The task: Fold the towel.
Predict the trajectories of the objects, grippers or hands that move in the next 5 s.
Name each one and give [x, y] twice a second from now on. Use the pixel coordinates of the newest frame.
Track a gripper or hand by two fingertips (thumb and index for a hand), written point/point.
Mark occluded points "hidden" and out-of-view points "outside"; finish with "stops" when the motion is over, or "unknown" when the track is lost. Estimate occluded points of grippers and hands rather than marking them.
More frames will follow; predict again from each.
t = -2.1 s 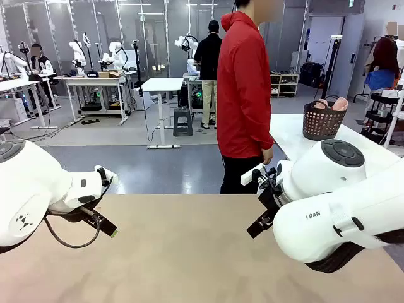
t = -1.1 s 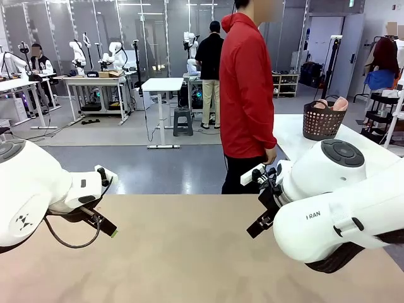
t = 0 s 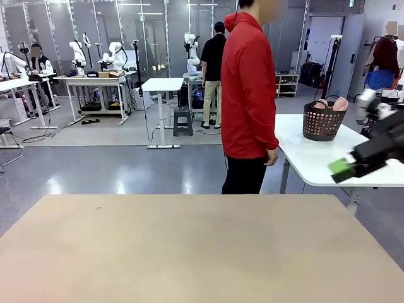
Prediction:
black perforated basket: [324, 121] [324, 121] [324, 121] [324, 121] [324, 121] [319, 124] [307, 133] [297, 150] [290, 181] [292, 190] [292, 190]
pink towel: [327, 115] [327, 115] [327, 115] [327, 115] [327, 115] [321, 118] [307, 127] [296, 144] [290, 174] [293, 184] [292, 184]
hand on the left: [276, 160]/[269, 165] [276, 160]/[269, 165] [280, 148]/[273, 152] [306, 120]/[304, 126] [323, 107]/[324, 115] [318, 111]/[320, 121] [296, 125]/[299, 134] [276, 138]/[278, 149] [262, 151]/[258, 168] [277, 152]/[268, 162] [292, 172]/[285, 179]
hand on the right: outside outside outside outside outside outside outside [243, 151]/[243, 158] outside outside [287, 152]/[293, 160]
robot's right gripper: [337, 183]/[336, 172] [403, 197]/outside [400, 195]/outside outside stops

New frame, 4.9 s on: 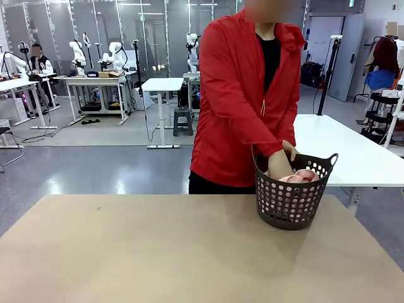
pink towel: [292, 190] [294, 158] [216, 195] [175, 216] [188, 211] [196, 197] [196, 187] [172, 173] [179, 178] [181, 181] [184, 183]
hand on the left: [290, 180]/[282, 187] [300, 139]/[294, 148] [218, 155]/[210, 170] [175, 162]/[166, 176] [189, 155]/[182, 161] [184, 139]/[179, 144] [153, 167]/[150, 174] [104, 129]/[106, 136] [98, 137]/[104, 143] [102, 141]/[108, 146] [106, 143]/[112, 147]
hand on the right: [287, 152]/[293, 160] outside outside [255, 153]/[267, 159] [188, 150]/[198, 157] [198, 135]/[195, 150] [230, 130]/[227, 141] [235, 126]/[235, 134] [256, 129]/[251, 141] [260, 133]/[255, 145] [265, 135]/[259, 147]

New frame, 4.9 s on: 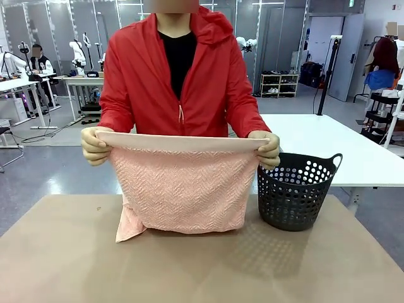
pink towel: [183, 184] [187, 178] [189, 177] [189, 177] [189, 176] [189, 175] stops
hand on the left: [105, 145]/[112, 148] [109, 137]/[116, 141] [113, 135]/[120, 140] [113, 135]/[120, 141] [112, 136]/[119, 142] [111, 136]/[117, 141] [110, 134]/[113, 139] stops
hand on the right: [264, 136]/[258, 148] [270, 129]/[263, 142] [276, 128]/[270, 141] [277, 128]/[271, 141] [277, 127]/[271, 139] [277, 125]/[271, 136] [279, 124]/[273, 134] stops
robot's left gripper: outside outside outside/[3, 92] outside/[8, 98] [21, 130]/[35, 94] [81, 118]/[91, 86] [114, 128]/[124, 101] [123, 143]/[132, 119] [129, 148]/[131, 142] [131, 146]/[131, 145] [131, 144]/[131, 144]
robot's right gripper: outside [387, 113]/[401, 132] [343, 109]/[355, 140] [340, 111]/[352, 142] [311, 101]/[322, 131] [270, 91]/[279, 118] [263, 97]/[271, 122] [256, 114]/[263, 136] [251, 142]/[253, 149] [254, 145]/[254, 146] [255, 143]/[255, 144]

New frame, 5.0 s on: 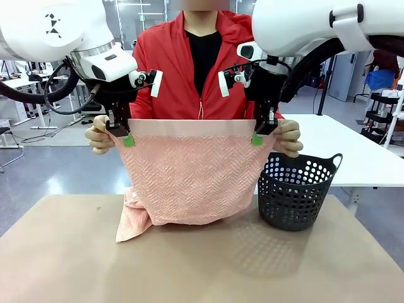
pink towel: [191, 172] [191, 173] [191, 173] [195, 176] [198, 178] [197, 173] [194, 157] [193, 160] [193, 172] [193, 176] [193, 177]
hand on the left: [109, 131]/[112, 138] [104, 145]/[104, 160] [124, 180]/[121, 193] outside outside outside outside [109, 117]/[107, 124] [102, 130]/[104, 137] [105, 128]/[107, 137] [110, 121]/[111, 132]
hand on the right: [280, 122]/[274, 132] [280, 125]/[285, 136] outside outside [213, 119]/[210, 125] [219, 106]/[215, 115] [236, 95]/[237, 104] [260, 102]/[264, 111] [275, 116]/[278, 126] [276, 120]/[276, 129] [276, 119]/[274, 127]

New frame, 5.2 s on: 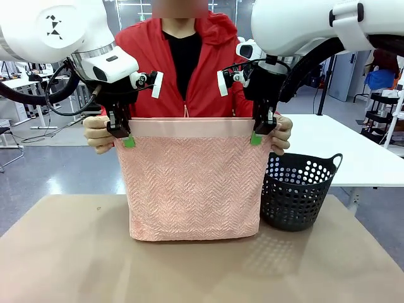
pink towel: [193, 177] [194, 176] [193, 174] [191, 172] [190, 172] [189, 172] [189, 170] [189, 169] [188, 169] [188, 168] [188, 166]
hand on the left: [110, 121]/[112, 133] [112, 120]/[117, 128] [112, 116]/[117, 122] [108, 114]/[115, 120] [105, 113]/[112, 120] [103, 113]/[110, 119] [102, 112]/[110, 118] [102, 110]/[109, 117] [103, 123]/[111, 131] [110, 143]/[117, 153] [120, 168]/[126, 178]
hand on the right: [276, 119]/[273, 127] [275, 118]/[271, 127] [272, 114]/[266, 123] [270, 113]/[264, 121] [269, 114]/[263, 121] [268, 114]/[263, 122] [268, 112]/[264, 121] [268, 110]/[264, 119] [267, 128]/[259, 140] [262, 147]/[255, 162] [256, 169]/[251, 184]
robot's left gripper: [130, 149]/[133, 141] [127, 138]/[130, 126] [109, 100]/[111, 72] [107, 104]/[110, 71] [117, 115]/[121, 86] [129, 127]/[134, 104] [134, 135]/[135, 132] [132, 136]/[134, 129] [132, 132]/[132, 131] stops
robot's right gripper: [253, 141]/[255, 146] [256, 119]/[260, 140] [268, 77]/[270, 104] [267, 78]/[269, 108] [258, 85]/[261, 112] [249, 103]/[253, 126] [249, 129]/[250, 136] [248, 130]/[249, 132] stops

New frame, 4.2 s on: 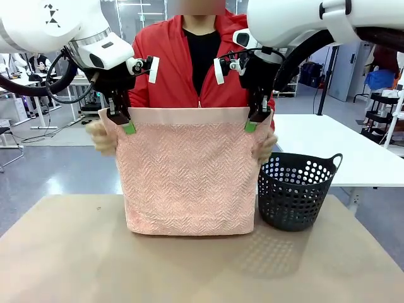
pink towel: [188, 169] [188, 167] [188, 165] [188, 162] [187, 154] [186, 147] [187, 148] [186, 150] [186, 149] [187, 150] [184, 156]
hand on the left: [104, 128]/[112, 137] [114, 153]/[121, 163] [124, 178]/[129, 189] [129, 191]/[134, 202] [119, 151]/[119, 162] [108, 112]/[105, 122] [109, 105]/[102, 113] [110, 107]/[109, 117] [110, 107]/[110, 116] [112, 111]/[114, 120] [112, 121]/[117, 131]
hand on the right: [266, 134]/[257, 148] [260, 156]/[253, 171] [253, 178]/[249, 193] [250, 187]/[248, 202] [257, 146]/[258, 158] [264, 105]/[267, 114] [269, 105]/[273, 119] [267, 113]/[263, 121] [267, 113]/[262, 120] [264, 115]/[257, 121] [255, 122]/[248, 130]
robot's left gripper: [132, 132]/[132, 131] [133, 133]/[133, 132] [133, 133]/[133, 132] [133, 133]/[133, 132] [133, 133]/[133, 132] [133, 133]/[133, 132] [133, 133]/[133, 132] [133, 133]/[134, 132] [133, 133]/[134, 132] [129, 135]/[134, 116] [109, 96]/[108, 75]
robot's right gripper: [248, 130]/[248, 131] [248, 130]/[248, 131] [248, 130]/[248, 131] [248, 130]/[248, 131] [248, 130]/[248, 131] [248, 130]/[248, 131] [248, 130]/[248, 131] [248, 130]/[248, 131] [248, 130]/[248, 131] [250, 118]/[253, 133] [273, 80]/[272, 98]

